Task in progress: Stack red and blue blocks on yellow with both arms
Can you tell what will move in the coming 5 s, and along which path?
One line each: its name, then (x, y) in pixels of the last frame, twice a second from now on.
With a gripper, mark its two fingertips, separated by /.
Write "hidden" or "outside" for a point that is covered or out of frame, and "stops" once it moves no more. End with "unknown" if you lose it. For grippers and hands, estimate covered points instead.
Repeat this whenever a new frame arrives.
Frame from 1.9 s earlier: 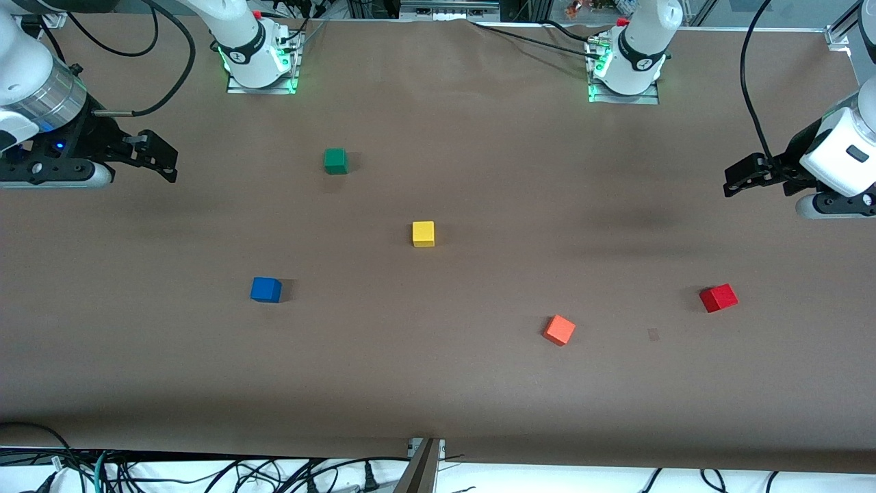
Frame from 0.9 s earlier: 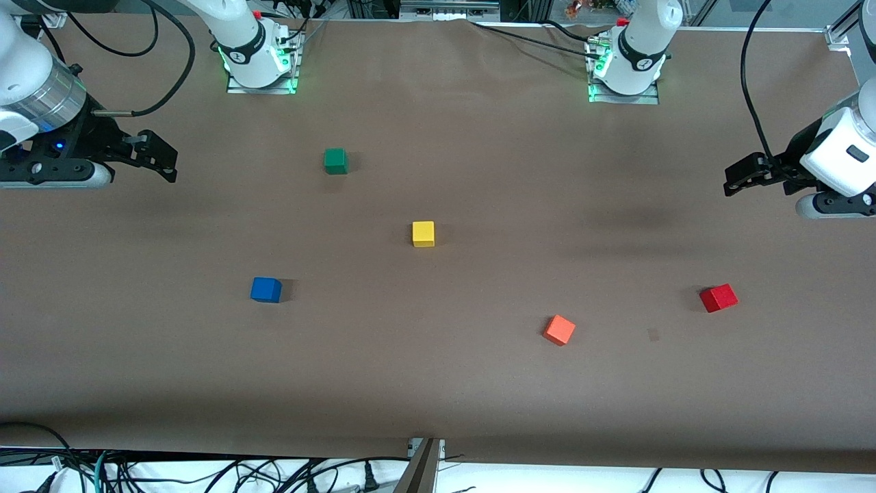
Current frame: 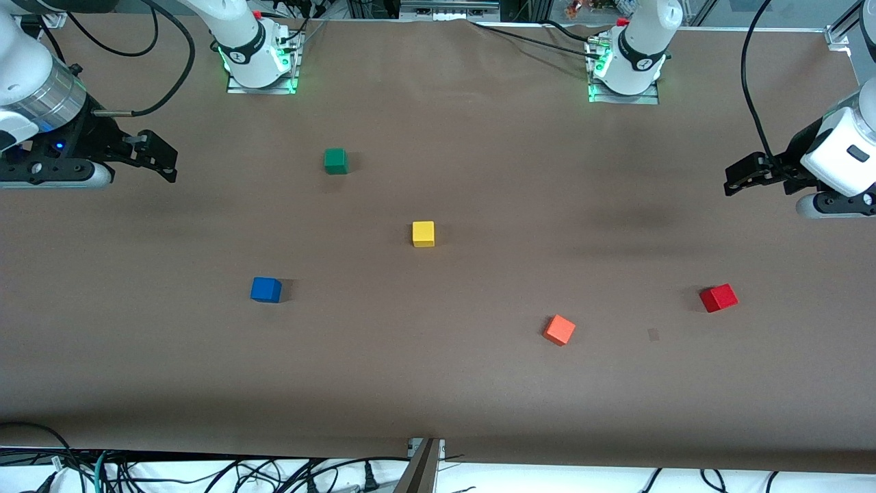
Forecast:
robot's left gripper: (728, 190)/(783, 188) (728, 190)/(783, 189) (727, 192)/(782, 191) (724, 196)/(778, 194) (721, 202)/(774, 200) (724, 204)/(777, 203) (732, 207)/(784, 207) (734, 211)/(785, 207) (757, 234)/(803, 226) (755, 269)/(796, 258) (730, 299)/(766, 288)

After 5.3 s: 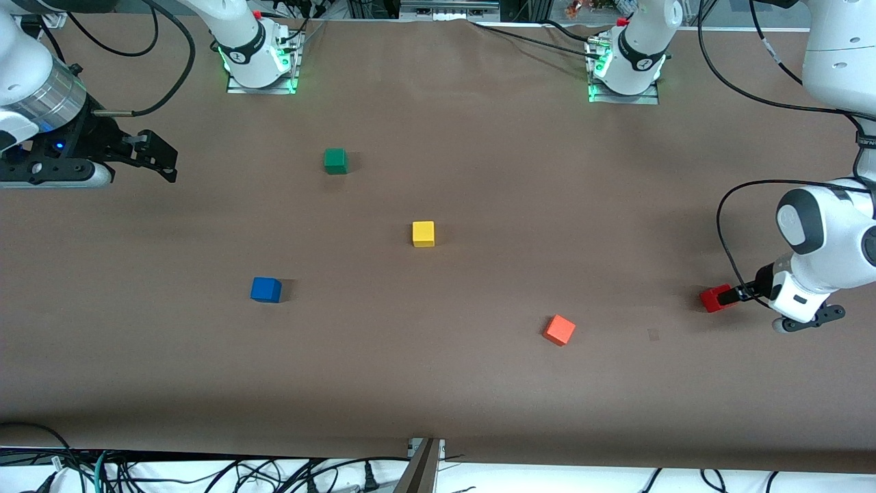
red block: (719, 297) (719, 297) (719, 297) (719, 298) (671, 299) (585, 274) (494, 243) (439, 227) (426, 226) stops
robot's left gripper: (721, 301)/(756, 291) (710, 310)/(744, 301) (701, 306)/(733, 297) (708, 305)/(728, 300) (665, 303)/(687, 302) (515, 266)/(537, 262) (438, 235)/(460, 234) (419, 231)/(441, 230) (414, 228)/(435, 228) stops
robot's right gripper: (115, 178)/(171, 178) (115, 178)/(171, 178) (115, 178)/(171, 178) (115, 178)/(171, 178) (115, 178)/(171, 178) (115, 178)/(172, 178) (115, 178)/(172, 178) (119, 177)/(176, 177) (121, 177)/(178, 176) (135, 186)/(191, 185) (183, 201)/(236, 196)

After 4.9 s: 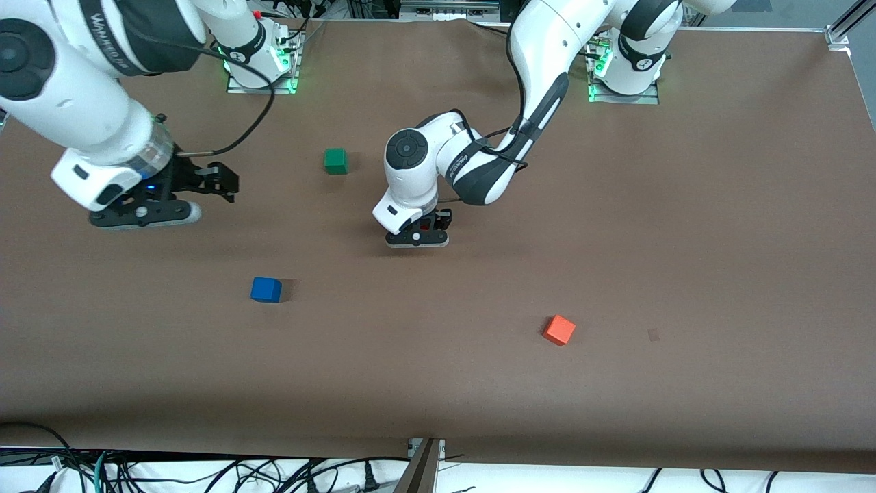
blue block: (266, 290) (266, 290) (266, 290) (266, 290) (266, 290) (266, 290) (266, 290) (266, 290) (259, 284) (249, 274) (276, 257)
robot's left gripper: (410, 232)/(431, 231) (410, 232)/(431, 231) (410, 233)/(431, 232) (410, 233)/(432, 232) (409, 229)/(430, 228) (410, 230)/(431, 229) (410, 231)/(431, 230) (411, 231)/(432, 230) (411, 232)/(435, 231) (404, 230)/(440, 227) (422, 230)/(462, 226)
robot's right gripper: (174, 202)/(227, 198) (171, 203)/(224, 199) (179, 211)/(230, 207) (197, 227)/(243, 222) (189, 233)/(233, 231) (205, 257)/(245, 256) (237, 286)/(275, 284) (242, 291)/(278, 289) (252, 291)/(273, 290) (237, 278)/(260, 275) (251, 261)/(276, 258)

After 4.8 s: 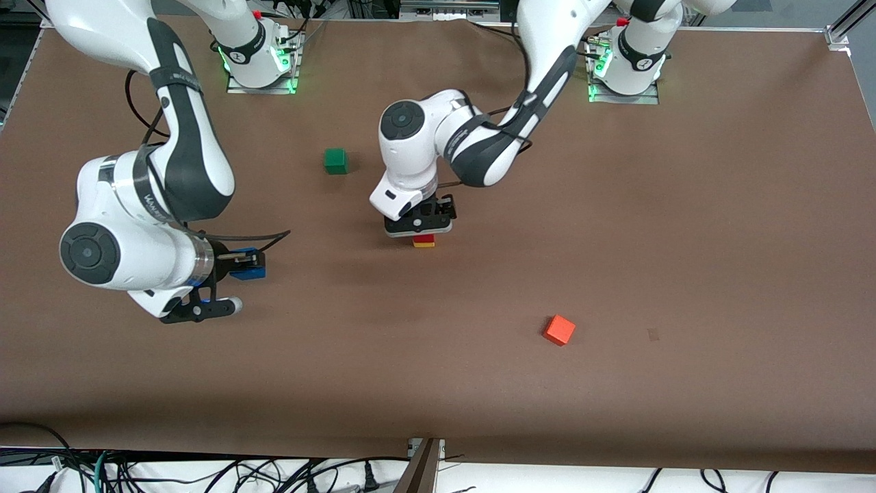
blue block: (249, 264) (321, 245) (386, 222) (420, 218) stops
robot's left gripper: (403, 227)/(441, 224) (491, 254)/(535, 248) (651, 286)/(701, 274) (740, 240)/(796, 232) (757, 220)/(811, 216) stops
robot's right gripper: (234, 266)/(259, 262) (301, 246)/(326, 244) (370, 219)/(394, 219) (407, 212)/(430, 210) (411, 214)/(433, 213) (409, 219)/(432, 217) (410, 220)/(432, 219) (404, 222)/(434, 221) (350, 218)/(395, 220) (244, 173)/(296, 177) (166, 116)/(217, 118)

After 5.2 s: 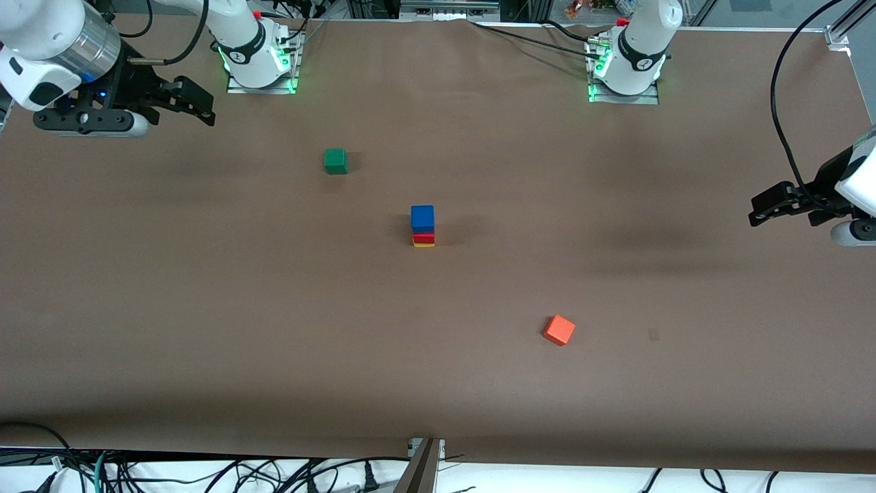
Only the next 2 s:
robot's right gripper: (159, 120)/(210, 121) (144, 136)/(195, 136) (111, 150)/(162, 149) (77, 156)/(128, 154) (79, 149)/(133, 145)

